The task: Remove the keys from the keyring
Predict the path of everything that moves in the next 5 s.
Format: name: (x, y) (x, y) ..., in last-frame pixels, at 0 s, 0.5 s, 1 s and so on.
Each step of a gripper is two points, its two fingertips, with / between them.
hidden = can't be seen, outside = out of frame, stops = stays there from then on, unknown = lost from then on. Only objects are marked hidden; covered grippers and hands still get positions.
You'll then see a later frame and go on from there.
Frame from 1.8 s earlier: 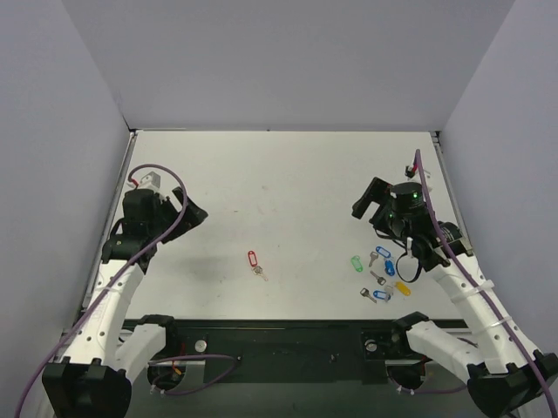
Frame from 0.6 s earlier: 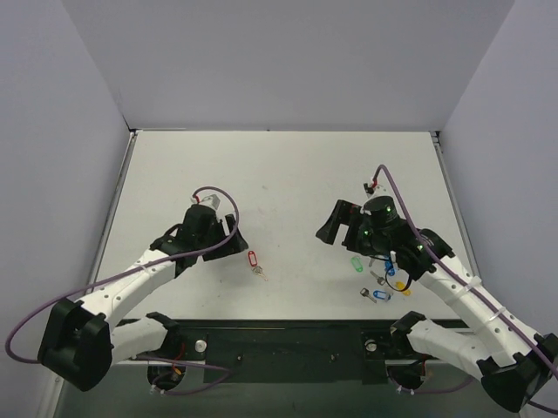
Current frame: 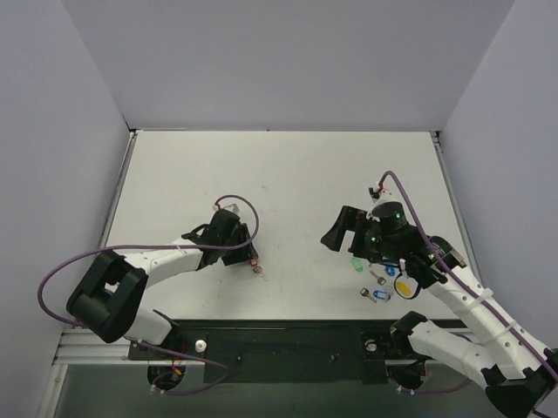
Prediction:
keyring with red tag and silver key: (255, 265) (255, 265) (256, 250) (256, 233) (254, 210) (250, 194) (246, 185) (244, 183) (241, 181) stops
robot's left gripper: (243, 259)/(256, 255) (249, 258)/(255, 257) (253, 257)/(253, 257) (254, 232)/(254, 232) (249, 206)/(249, 206) (246, 191)/(246, 191) (241, 181)/(241, 181) (238, 178)/(238, 178) (235, 176)/(235, 176) stops
robot's right gripper: (323, 240)/(352, 246) (326, 244)/(356, 249) (327, 244)/(356, 249) (320, 232)/(346, 239) (310, 209)/(326, 208) (276, 206)/(290, 196) (258, 202)/(271, 186) (248, 204)/(259, 189) (242, 200)/(251, 188) (240, 194)/(247, 186) (238, 191)/(247, 182)

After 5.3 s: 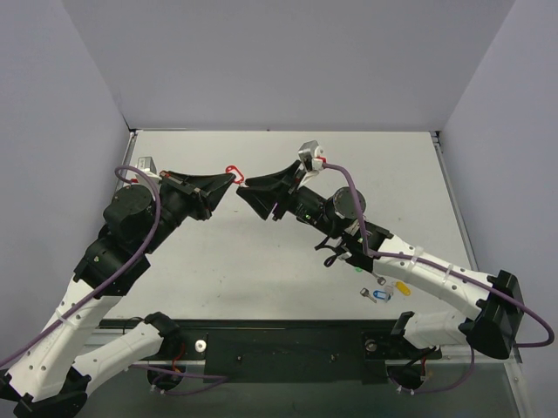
keyring with red tag and silver key: (237, 178) (237, 181) (240, 197) (254, 242) (264, 262) (271, 262) (276, 257) (280, 257) (282, 263) (282, 274) (284, 276)
robot's left gripper: (232, 175)/(232, 175) (230, 175)/(230, 175) (228, 186)/(227, 174) (224, 202)/(230, 188) (231, 222)/(240, 226) (246, 230)/(253, 241) (262, 233)/(265, 248) (277, 245)/(278, 262) (281, 257)/(282, 265) (280, 265)/(280, 265) (284, 265)/(284, 265)
robot's right gripper: (238, 188)/(245, 180) (239, 188)/(241, 185) (243, 208)/(244, 207) (252, 240)/(253, 239) (262, 270)/(263, 270) (272, 253)/(272, 253) (274, 254)/(275, 255) (277, 255)/(277, 255) (281, 261)/(281, 262) (286, 274)/(286, 273) (289, 275)/(290, 274)

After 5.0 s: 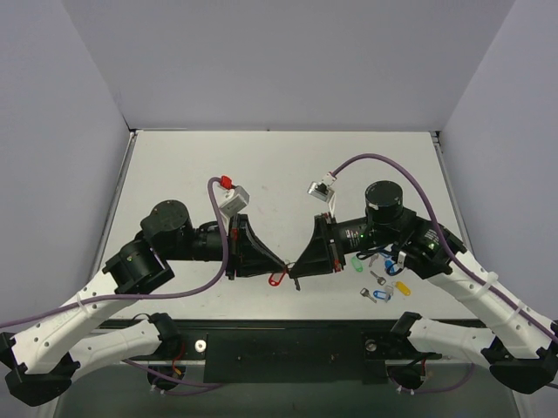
keyring with red tag and silver key: (284, 276) (287, 274) (289, 276) (289, 276) (287, 270) (295, 269) (308, 271) (317, 282) (315, 281) (315, 277) (315, 275)
robot's left gripper: (284, 265)/(284, 265) (287, 263)/(287, 263) (288, 269)/(288, 269) (290, 268)/(290, 268) (284, 258)/(284, 258) (284, 253)/(284, 253) (272, 242)/(280, 261) (280, 244)/(284, 268) (286, 253)/(285, 276) (298, 254)/(297, 274) (302, 255)/(301, 271)
robot's right gripper: (289, 275)/(290, 274) (294, 273)/(294, 272) (295, 272)/(295, 271) (296, 270)/(297, 269) (295, 270)/(296, 269) (296, 263)/(297, 261) (313, 268)/(314, 266) (320, 286)/(321, 283) (321, 282)/(321, 279) (315, 278)/(315, 275) (314, 277)/(315, 274)

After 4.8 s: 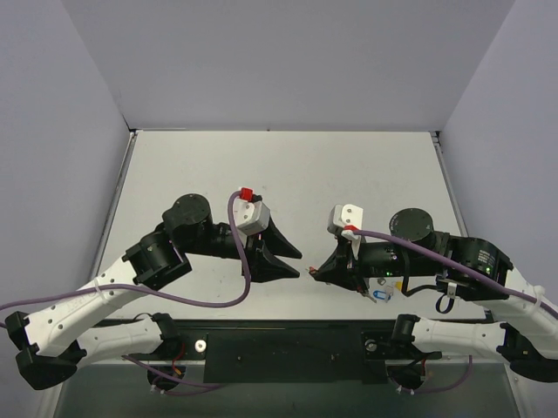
keyring with red tag and silver key: (317, 274) (312, 276) (312, 275) (310, 277) (310, 275) (309, 271) (317, 255) (321, 239) (315, 218) (302, 203) (299, 201)
robot's left gripper: (301, 255)/(300, 273) (304, 258)/(303, 273) (305, 263)/(304, 275) (307, 264)/(306, 273) (307, 265)/(307, 272) (308, 266)/(308, 266) (318, 248)/(318, 248) (321, 234)/(321, 234) (309, 203)/(309, 203) (296, 194)/(296, 194) (292, 195)/(292, 195)
robot's right gripper: (314, 276)/(315, 273) (313, 277)/(313, 274) (312, 277)/(313, 274) (311, 276)/(311, 273) (310, 274)/(311, 271) (310, 272)/(311, 269) (315, 260)/(320, 249) (319, 231)/(325, 221) (302, 190)/(302, 189) stops

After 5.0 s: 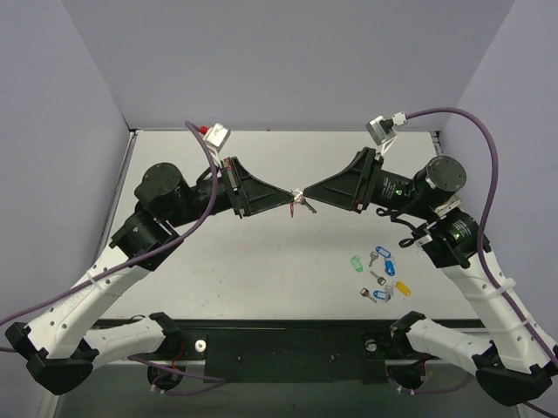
keyring with red tag and silver key: (299, 201) (296, 203) (291, 200) (293, 202) (293, 203) (294, 204) (295, 207) (298, 199) (297, 180) (299, 177) (302, 176)
robot's left gripper: (292, 195)/(292, 195) (288, 194)/(288, 194) (288, 191)/(288, 191) (288, 190)/(288, 190) (288, 190)/(288, 190) (289, 191)/(289, 191) (284, 192)/(288, 191) (267, 191)/(271, 193) (250, 180)/(261, 188) (257, 189)/(264, 189) (288, 183)/(293, 185)
robot's right gripper: (305, 189)/(305, 189) (301, 188)/(302, 188) (290, 201)/(291, 200) (291, 191)/(292, 191) (290, 191)/(291, 191) (291, 192)/(291, 192) (291, 199)/(292, 199) (296, 191)/(296, 191) (295, 172)/(295, 173) (301, 168)/(301, 169) (301, 167)/(301, 169)

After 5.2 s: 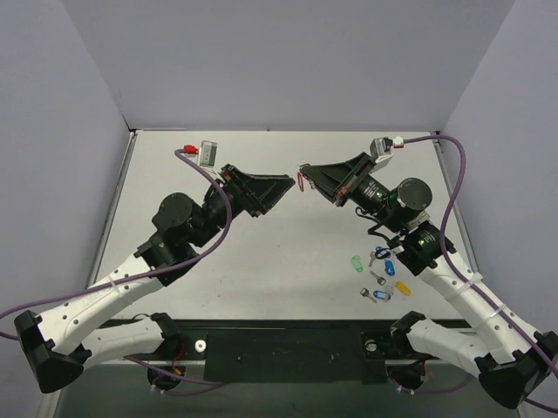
keyring with red tag and silver key: (303, 178) (303, 177) (304, 179) (304, 178) (305, 181) (306, 198) (308, 215) (305, 213) (304, 207) (301, 202) (299, 198)
robot's left gripper: (288, 177)/(293, 178) (291, 170)/(296, 171) (295, 171)/(298, 171) (296, 171)/(297, 171) (297, 171)/(297, 171) (299, 185)/(299, 185) (301, 203)/(301, 203) (302, 203)/(304, 203) (296, 193)/(304, 193) (283, 187)/(286, 189) (290, 182)/(291, 183)
robot's right gripper: (304, 167)/(304, 169) (304, 168)/(304, 169) (304, 169)/(304, 170) (303, 170)/(303, 171) (304, 171)/(304, 173) (305, 188)/(305, 188) (304, 207)/(305, 207) (305, 209)/(305, 209) (303, 204)/(304, 204) (302, 195)/(302, 195) (300, 192)/(300, 192)

